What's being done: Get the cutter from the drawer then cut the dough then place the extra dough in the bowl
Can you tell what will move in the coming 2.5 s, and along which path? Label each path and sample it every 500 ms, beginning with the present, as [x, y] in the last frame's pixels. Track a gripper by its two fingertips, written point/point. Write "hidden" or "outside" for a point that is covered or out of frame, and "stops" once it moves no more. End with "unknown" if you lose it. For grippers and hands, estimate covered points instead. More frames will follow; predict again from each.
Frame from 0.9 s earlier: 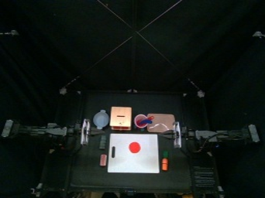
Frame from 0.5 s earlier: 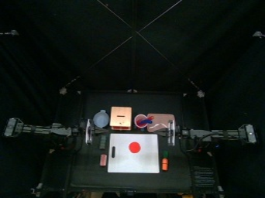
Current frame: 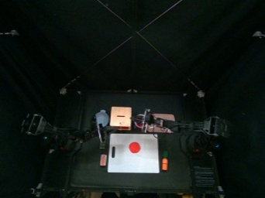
left gripper: [113, 129]/[113, 131] [125, 131]/[125, 132] [123, 130]/[123, 131] [120, 128]/[122, 130] stops
right gripper: [132, 119]/[132, 120] [116, 115]/[116, 117] stops

